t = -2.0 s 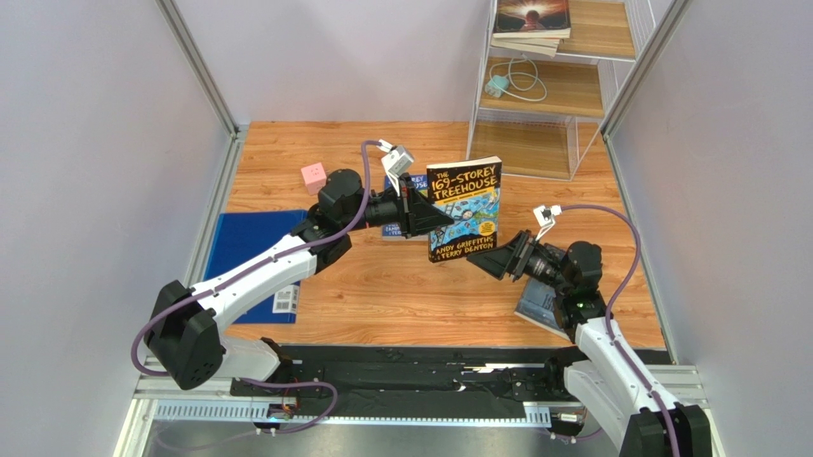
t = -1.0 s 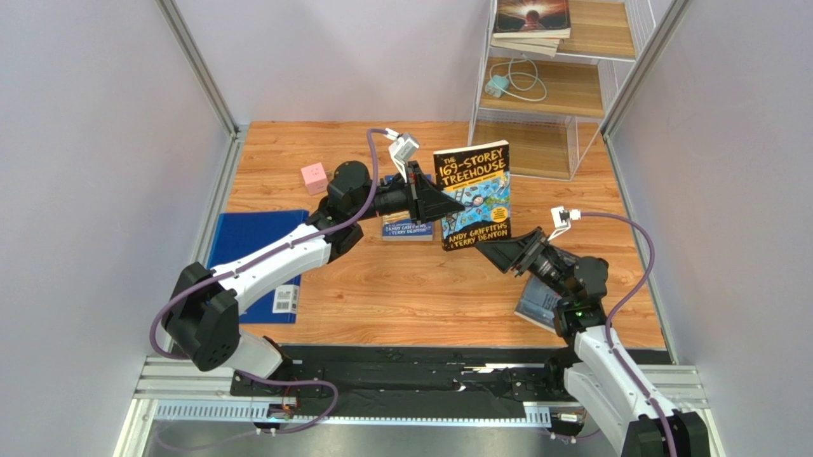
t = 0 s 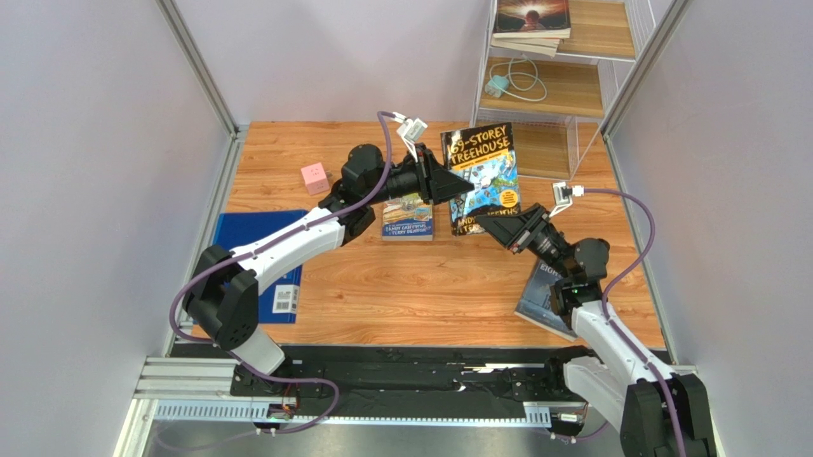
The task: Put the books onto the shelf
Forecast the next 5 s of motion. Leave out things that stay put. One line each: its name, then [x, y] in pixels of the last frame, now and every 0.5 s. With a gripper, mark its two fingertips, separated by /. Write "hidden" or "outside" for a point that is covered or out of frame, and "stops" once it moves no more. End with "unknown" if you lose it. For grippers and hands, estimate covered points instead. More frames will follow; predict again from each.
black 169-Storey Treehouse book: [481, 179] [488, 106] [524, 24] [542, 3] [543, 4] [538, 3] [532, 2] stops
robot's left gripper: [469, 181]/[474, 185] [403, 206]/[430, 217] [423, 274]/[448, 288] [447, 282]/[471, 298] [453, 286]/[476, 304] [454, 285]/[477, 303] stops
robot's right gripper: [476, 216]/[476, 216] [484, 150]/[485, 151] [514, 70]/[516, 72] [527, 31]/[528, 35] [540, 28]/[539, 33] [532, 30]/[532, 35] [524, 27]/[523, 42] [521, 29]/[521, 50] [520, 52]/[520, 52] [524, 34]/[524, 34] [519, 33]/[519, 33]

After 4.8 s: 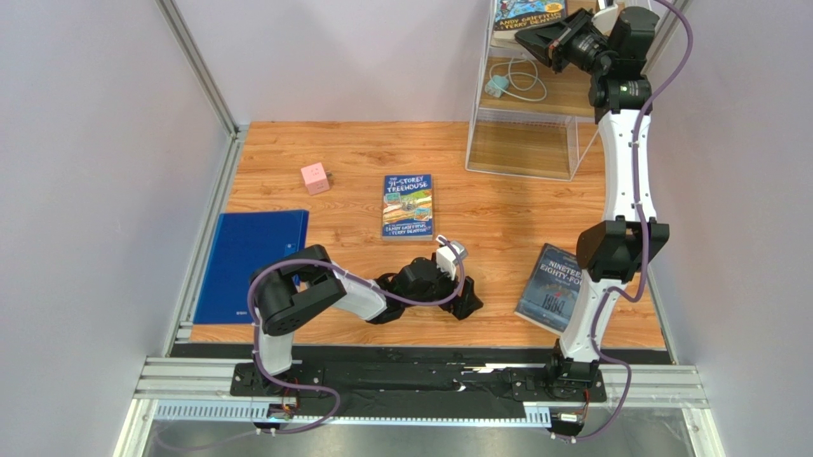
dark Nineteen Eighty-Four book: [558, 291] [558, 291] [558, 291] [558, 291] [553, 287] [526, 269] [504, 262] [493, 256] [485, 255] [477, 234] [476, 217]
robot's left gripper: [461, 285]/[482, 303] [461, 285]/[483, 304] [470, 269]/[491, 285] [505, 281]/[505, 281] [503, 283]/[503, 283] [483, 277]/[483, 277] [472, 265]/[472, 265] [468, 261]/[468, 261] [440, 257]/[459, 265] [438, 236]/[458, 246] [462, 233]/[463, 234]
robot's right gripper: [519, 35]/[519, 35] [518, 44]/[518, 44] [529, 151]/[546, 165] [559, 252]/[585, 280] [560, 276]/[584, 304] [528, 258]/[553, 279] [513, 259]/[525, 265] [501, 249]/[508, 253] [494, 251]/[499, 254] [489, 231]/[493, 233] [487, 219]/[489, 220]

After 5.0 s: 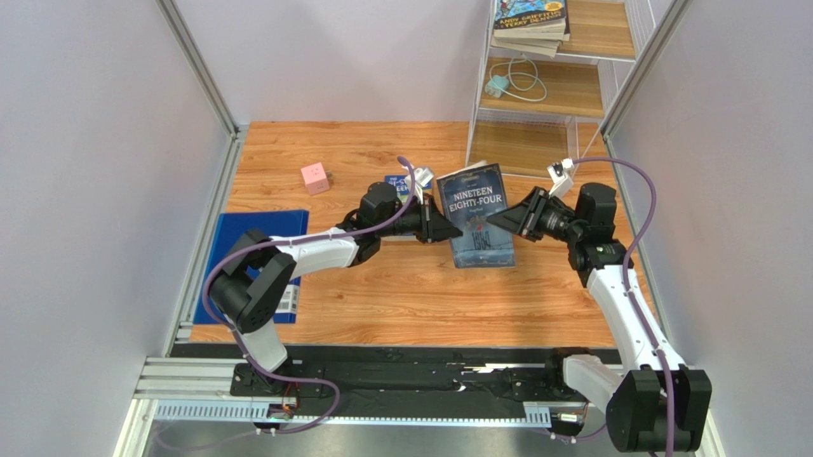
dark Nineteen Eighty-Four book: [476, 216] [481, 228] [483, 219] [483, 200] [491, 193] [503, 180] [502, 174] [504, 174] [503, 184] [512, 165] [525, 134]
robot's left gripper: [462, 232]/[462, 232] [459, 241]/[461, 242] [460, 236]/[461, 237] [460, 218]/[461, 220] [467, 208]/[469, 209] [480, 195]/[481, 196] [481, 192]/[482, 193] [484, 192]/[485, 193] [486, 200]/[487, 200] [451, 210]/[464, 213] [423, 256]/[437, 261]
robot's right gripper: [487, 219]/[489, 220] [486, 228]/[499, 233] [488, 247]/[503, 248] [486, 262]/[496, 261] [489, 257]/[499, 254] [487, 233]/[495, 234] [494, 218]/[502, 220] [503, 217]/[507, 220] [505, 224]/[505, 225] [508, 212]/[509, 212] [524, 179]/[526, 180]

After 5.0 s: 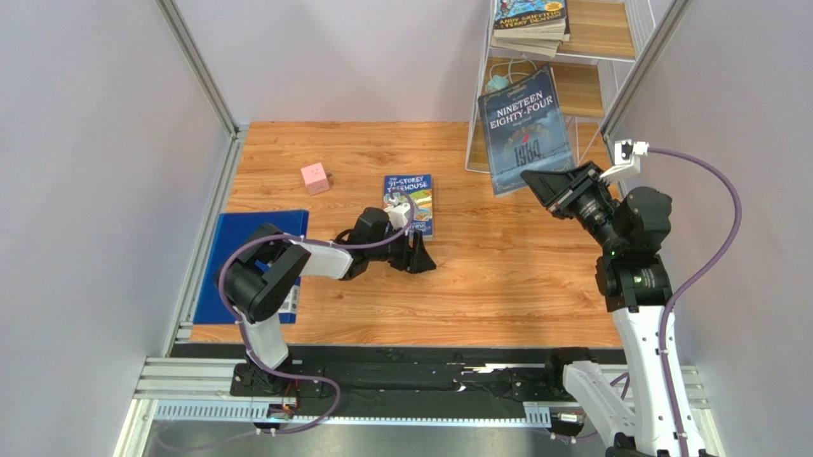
black 169-Storey Treehouse book: [530, 0] [530, 0] [530, 0] [530, 0] [530, 0] [530, 0] [526, 0] [513, 0] stops
dark Nineteen Eighty-Four book: [526, 131] [526, 98] [520, 130] [516, 170] [511, 179] [512, 157] [502, 166] [494, 169] [502, 168] [529, 172] [536, 173]
robot's right gripper: [525, 174]/[527, 175] [528, 143]/[529, 144] [521, 168]/[522, 168] [517, 193]/[518, 195] [511, 197]/[512, 199] [511, 176]/[512, 177] [501, 184]/[502, 186] [495, 186]/[496, 188] [504, 185]/[505, 187] [528, 192]/[528, 194] [536, 193]/[537, 195]

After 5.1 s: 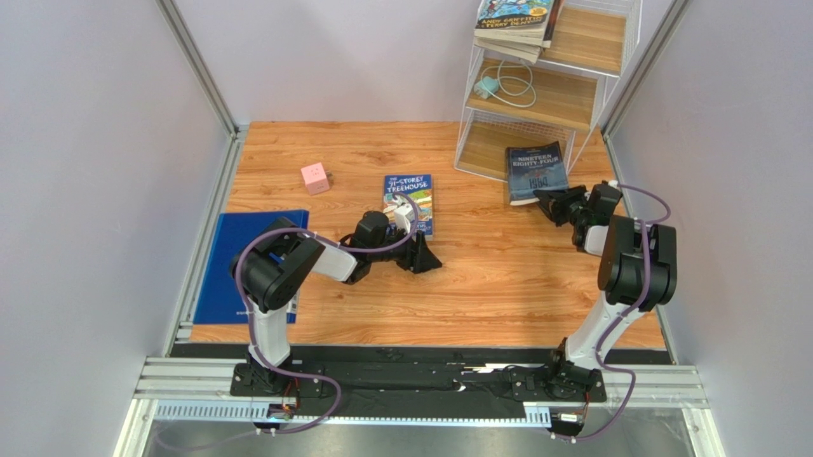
dark Nineteen Eighty-Four book: [537, 173] [540, 172] [504, 169] [496, 168] [505, 160] [495, 154] [490, 153] stops
robot's left gripper: [430, 257]/[442, 263] [430, 257]/[442, 263] [429, 258]/[441, 265] [429, 259]/[441, 265] [430, 259]/[441, 266] [430, 258]/[441, 265] [431, 258]/[441, 265] [431, 258]/[442, 265] [431, 258]/[442, 265] [431, 258]/[442, 266] [415, 218]/[415, 218]
robot's right gripper: [538, 193]/[538, 195] [540, 191]/[540, 193] [502, 188]/[503, 190] [493, 188]/[494, 190] [501, 179]/[502, 181] [490, 175]/[491, 177] [481, 174]/[482, 177] [467, 170]/[471, 184] [466, 185]/[466, 185] [466, 178]/[466, 178] [454, 181]/[457, 188]

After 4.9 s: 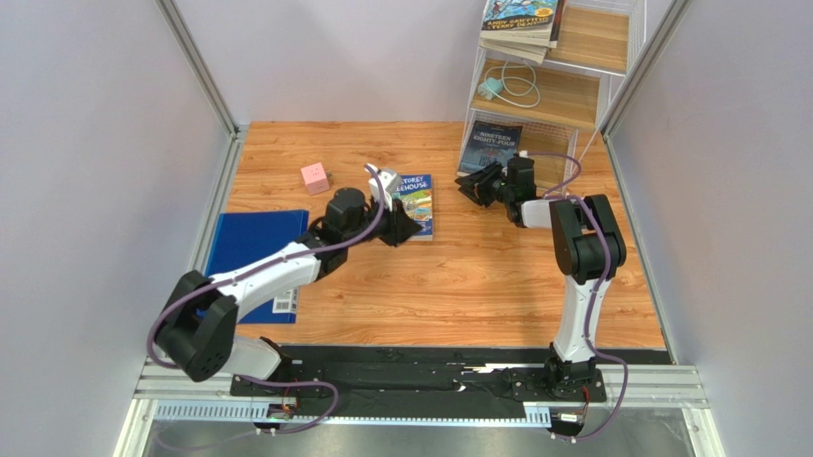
blue 91-Storey Treehouse book: [408, 207] [400, 208] [401, 208] [398, 209] [394, 207] [404, 209] [403, 194] [396, 191] [395, 179] [402, 173] [407, 171]
robot's left gripper: [417, 224]/[421, 226] [365, 231]/[365, 231] [377, 224]/[377, 224] [375, 226]/[375, 226] [371, 227]/[372, 227] [350, 197]/[376, 196] [368, 206]/[389, 206] [398, 204]/[403, 204] [396, 188]/[401, 188] [408, 181]/[412, 181] [411, 178]/[415, 179]
robot's right gripper: [456, 181]/[459, 187] [425, 201]/[432, 211] [421, 201]/[427, 211] [411, 199]/[416, 205] [401, 202]/[402, 203] [415, 202]/[416, 204] [419, 184]/[419, 185] [420, 193]/[425, 202] [438, 222]/[446, 232] [426, 228]/[432, 235] [414, 222]/[421, 230]

